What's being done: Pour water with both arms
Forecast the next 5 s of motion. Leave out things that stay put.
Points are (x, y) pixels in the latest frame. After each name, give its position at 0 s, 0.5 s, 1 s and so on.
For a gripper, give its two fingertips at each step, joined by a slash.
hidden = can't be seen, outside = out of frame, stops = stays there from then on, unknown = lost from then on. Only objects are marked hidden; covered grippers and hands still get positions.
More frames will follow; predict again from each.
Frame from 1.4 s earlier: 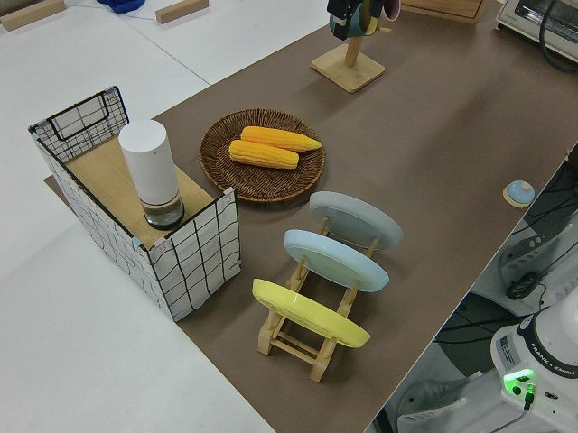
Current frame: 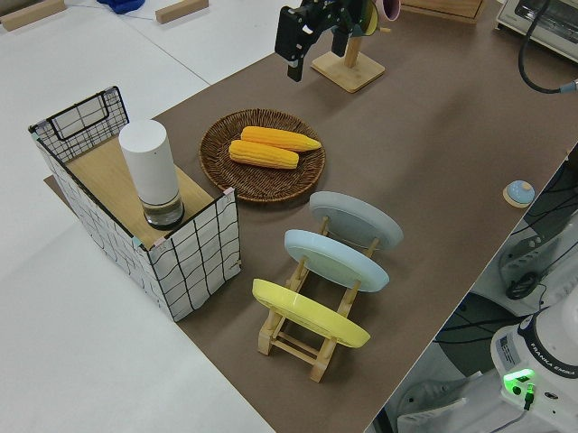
white and clear water bottle: (153, 174) (153, 174) (153, 174) (153, 174) (153, 174) (152, 174) (152, 174) (151, 173) (151, 173) (151, 172) (144, 156)
robot's left gripper: (338, 52)/(299, 74) (287, 120)/(236, 147) (253, 152)/(197, 181) (215, 153)/(156, 183) (191, 164)/(136, 197) (180, 158)/(127, 192) (177, 159)/(129, 194) (177, 155)/(129, 189) (176, 162)/(133, 192) (169, 167)/(136, 190) (161, 150)/(128, 175)
robot's right gripper: outside outside outside/(449, 4) outside/(425, 8) outside/(404, 9) outside/(398, 10) (397, 5)/(397, 5) (397, 2)/(397, 3) outside/(396, 6) outside outside

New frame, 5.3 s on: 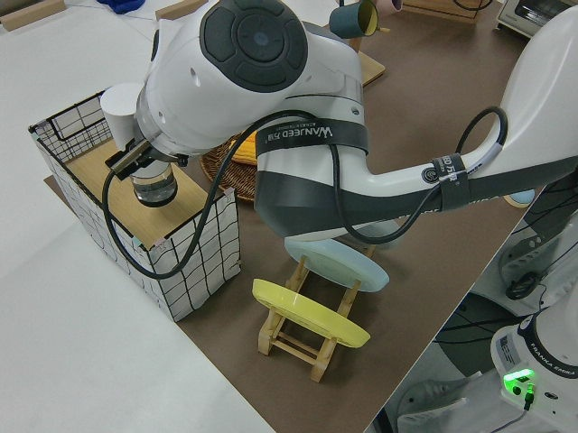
white and clear water bottle: (139, 145) (140, 140) (152, 118) (170, 89) (210, 79) (251, 69) (298, 66) (318, 69) (334, 72) (349, 76) (365, 89)
pink mug: (387, 1) hidden hidden (454, 15) (449, 51) (445, 88) (421, 113) (410, 122) (402, 128) (394, 135) (394, 135)
robot's left gripper: (158, 140)/(125, 165) (158, 138)/(125, 163) (170, 113)/(140, 138) (183, 86)/(155, 109) (221, 70)/(196, 94) (261, 64)/(241, 87) (303, 63)/(286, 86) (343, 65)/(327, 85) (357, 68)/(342, 87) (357, 73)/(342, 92) (362, 88)/(347, 106)
robot's right gripper: outside outside outside outside (460, 34)/(459, 35) (457, 71)/(456, 71) (438, 98)/(437, 98) (423, 112)/(422, 112) (415, 123)/(414, 123) (420, 118)/(406, 122) (431, 85)/(408, 88)

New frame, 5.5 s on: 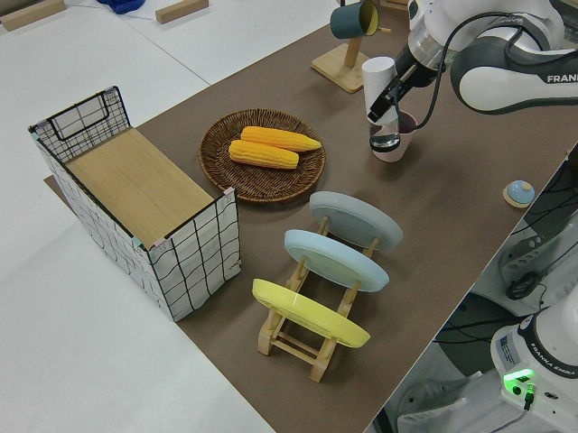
white and clear water bottle: (382, 105) (399, 110) (417, 115) (433, 120) (433, 127) stops
robot's left gripper: (385, 102)/(370, 118) (414, 117)/(399, 131) (433, 117)/(417, 131) (438, 120)/(423, 133) (439, 127)/(424, 139) (437, 128)/(421, 141) (437, 126)/(422, 139) (438, 129)/(423, 143) (435, 127)/(421, 140) stops
robot's right gripper: (458, 26)/(435, 27) outside outside outside outside outside outside outside outside stops

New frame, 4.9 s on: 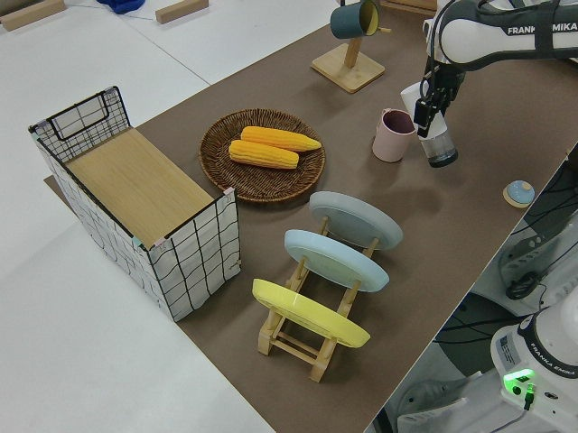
white and clear water bottle: (429, 124) (430, 125) (432, 125) (431, 123) (419, 122) (397, 121) (365, 105) (317, 66) (267, 56) (214, 87) (160, 118)
robot's left gripper: (436, 122)/(422, 135) (436, 123)/(423, 136) (439, 124)/(426, 137) (438, 124)/(425, 137) (436, 122)/(423, 136) (418, 128)/(406, 144) (375, 97)/(361, 116) (330, 46)/(315, 65) (265, 37)/(246, 54) (195, 54)/(169, 74) (159, 115)/(126, 136)

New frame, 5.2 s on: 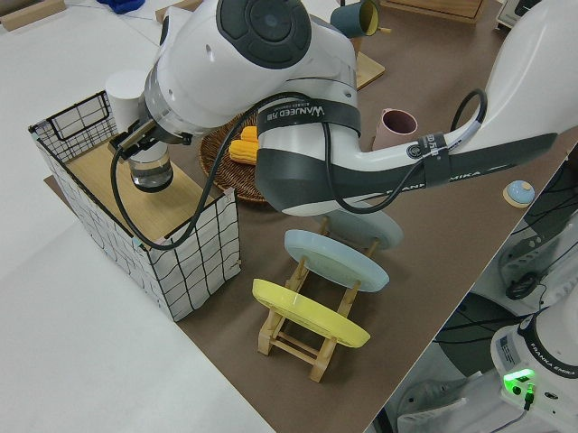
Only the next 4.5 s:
white and clear water bottle: (139, 131) (138, 155) (137, 161) stops
robot's left gripper: (157, 125)/(125, 147) (154, 152)/(123, 174) (154, 157)/(123, 180) (160, 144)/(113, 179) (173, 146)/(128, 180) (207, 149)/(161, 184) (260, 92)/(220, 125) (318, 42)/(285, 66) (380, 21)/(351, 42) (397, 16)/(368, 35)

